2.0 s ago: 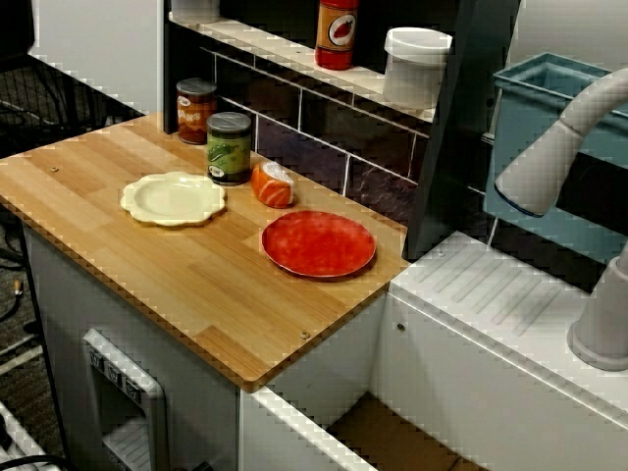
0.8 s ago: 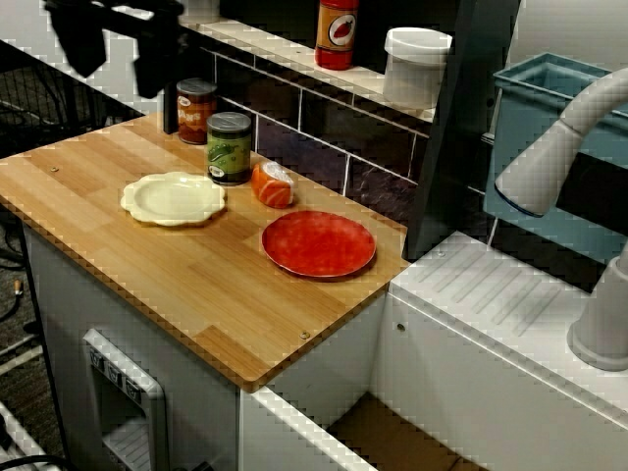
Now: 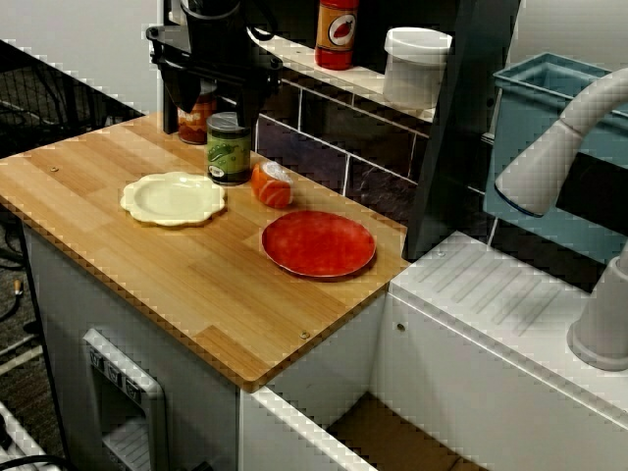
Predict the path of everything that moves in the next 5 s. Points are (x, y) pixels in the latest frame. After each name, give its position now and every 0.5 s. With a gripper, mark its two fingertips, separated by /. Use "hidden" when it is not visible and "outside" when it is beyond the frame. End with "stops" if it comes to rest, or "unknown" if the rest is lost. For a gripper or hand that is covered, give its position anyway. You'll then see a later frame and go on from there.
black robot gripper: (185, 110)/(246, 126) (185, 110)/(246, 126) (194, 116)/(257, 130) (254, 164)/(317, 173) (264, 163)/(325, 172) (258, 166)/(318, 175) (257, 170)/(315, 178) (256, 173)/(313, 180) (245, 180)/(302, 185) (244, 182)/(301, 188) (243, 184)/(299, 190)

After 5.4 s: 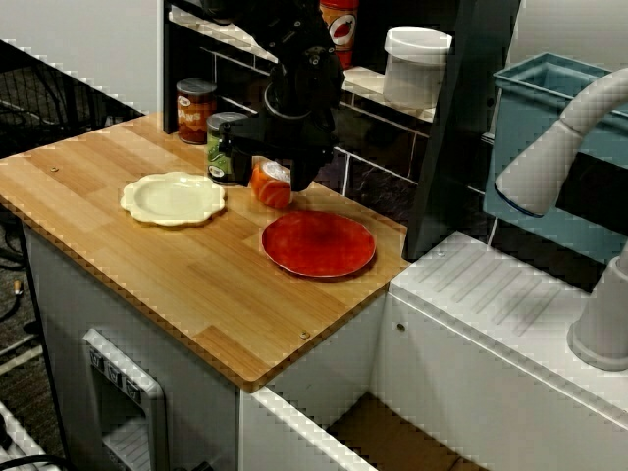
salmon sushi toy: (272, 184) (272, 184) (273, 184) (279, 183) (280, 182) (278, 182) (273, 182) (265, 183) (244, 153) (214, 155) (187, 158)
black robot gripper: (241, 185)/(298, 191) (244, 186)/(301, 189) (247, 186)/(304, 186) (254, 186)/(309, 186) (253, 183)/(307, 183) (249, 182)/(303, 182) (248, 184)/(296, 184) (243, 187)/(286, 187) (222, 157)/(267, 157) (190, 158)/(237, 159) (163, 162)/(210, 165)

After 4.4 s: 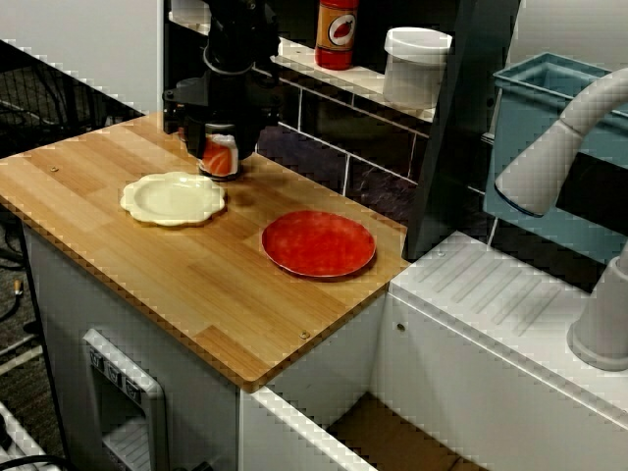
salmon sushi toy: (220, 154) (192, 158) (170, 162) (162, 185) (172, 189) stops
black robot gripper: (195, 157)/(242, 158) (168, 161)/(215, 164) (145, 165)/(193, 168) (135, 166)/(192, 169) (130, 160)/(190, 163) (128, 142)/(187, 147) (130, 142)/(186, 150) (131, 145)/(185, 156) (162, 145)/(214, 157) (200, 145)/(251, 158) (224, 151)/(273, 164)

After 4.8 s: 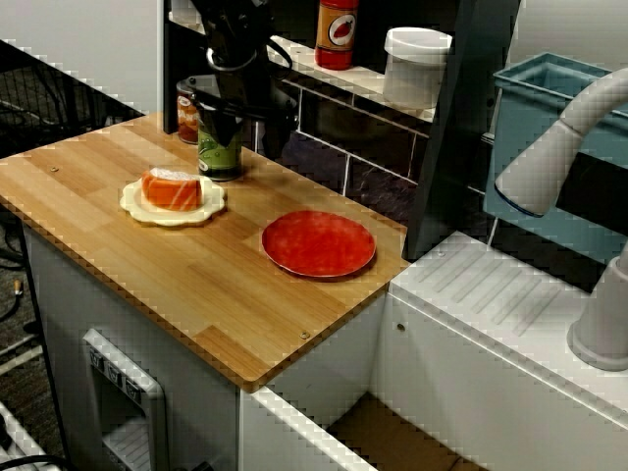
green-labelled can: (220, 145) (219, 144) (219, 144) (218, 142) (217, 139) (216, 137) (216, 136) (215, 136) (215, 134) stops
black robot gripper: (224, 145)/(273, 158) (225, 160)/(273, 172) (226, 175)/(273, 186) (222, 178)/(269, 188) (215, 173)/(264, 183) (207, 168)/(257, 178) (185, 165)/(235, 172) (171, 164)/(222, 170) (172, 157)/(222, 163) (174, 149)/(224, 154) (176, 144)/(226, 149)

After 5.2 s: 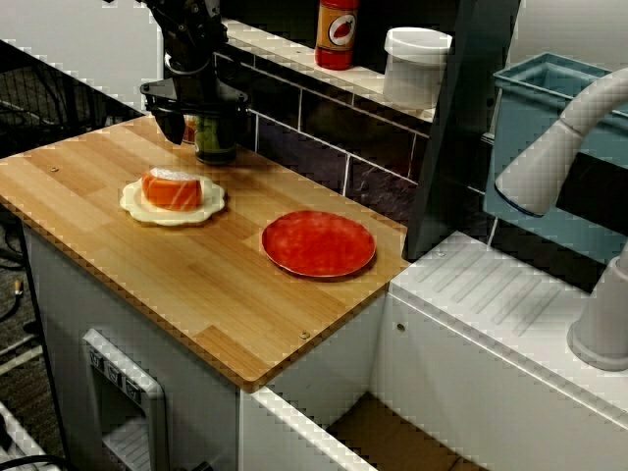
black robot gripper: (176, 143)/(226, 148) (176, 143)/(226, 148) (175, 152)/(225, 157) (168, 141)/(217, 148) (161, 131)/(209, 138) (164, 116)/(205, 127) (196, 120)/(204, 138) (197, 117)/(197, 137) (198, 134)/(191, 156) (198, 151)/(185, 176) (195, 156)/(180, 183)

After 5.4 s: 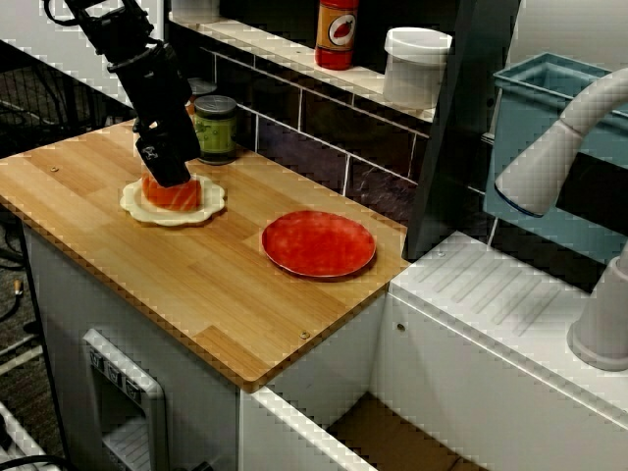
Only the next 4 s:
salmon sushi toy: (172, 189) (172, 189) (172, 188) (173, 187) (192, 172) (216, 155) (248, 152) (277, 169) (291, 180)
black robot gripper: (191, 158)/(176, 186) (186, 163)/(169, 193) (182, 167)/(166, 199) (178, 173)/(166, 202) (196, 161)/(187, 187) (220, 144)/(213, 168) (250, 141)/(246, 165) (277, 158)/(275, 183) (291, 168)/(290, 194)

